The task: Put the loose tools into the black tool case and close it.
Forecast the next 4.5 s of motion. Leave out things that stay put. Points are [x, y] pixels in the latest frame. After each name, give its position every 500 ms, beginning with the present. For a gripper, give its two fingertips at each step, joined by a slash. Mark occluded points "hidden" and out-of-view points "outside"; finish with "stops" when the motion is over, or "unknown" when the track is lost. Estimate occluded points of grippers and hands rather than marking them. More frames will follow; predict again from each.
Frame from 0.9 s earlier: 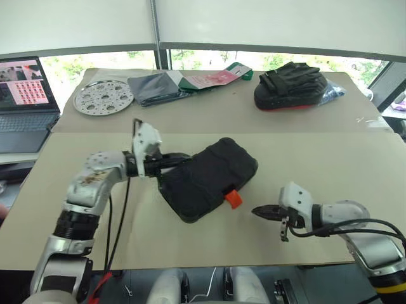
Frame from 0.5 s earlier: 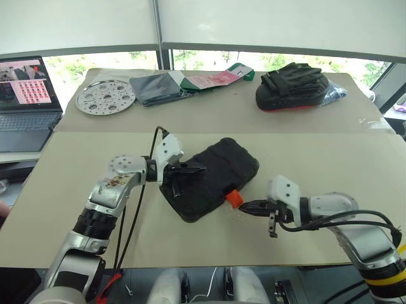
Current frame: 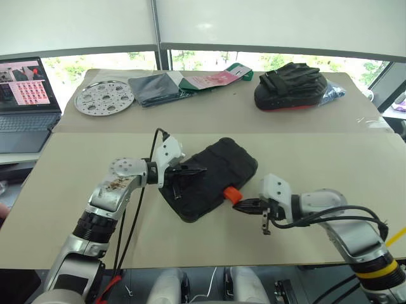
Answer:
left gripper: [207, 168]/[207, 170] [207, 169]/[206, 171] [206, 170]/[205, 172] [206, 170]/[205, 172] [206, 170]/[205, 172] [205, 170]/[204, 172] [205, 172]/[204, 174] [202, 172]/[202, 174] [188, 175]/[190, 181] [136, 184]/[150, 205]
right gripper: [233, 206]/[233, 208] [235, 203]/[235, 205] [234, 203]/[234, 205] [234, 201]/[234, 203] [231, 198]/[231, 200] [227, 196]/[227, 198] [226, 201]/[226, 203] [222, 198]/[222, 200] [227, 194]/[226, 201] [263, 179]/[257, 206]

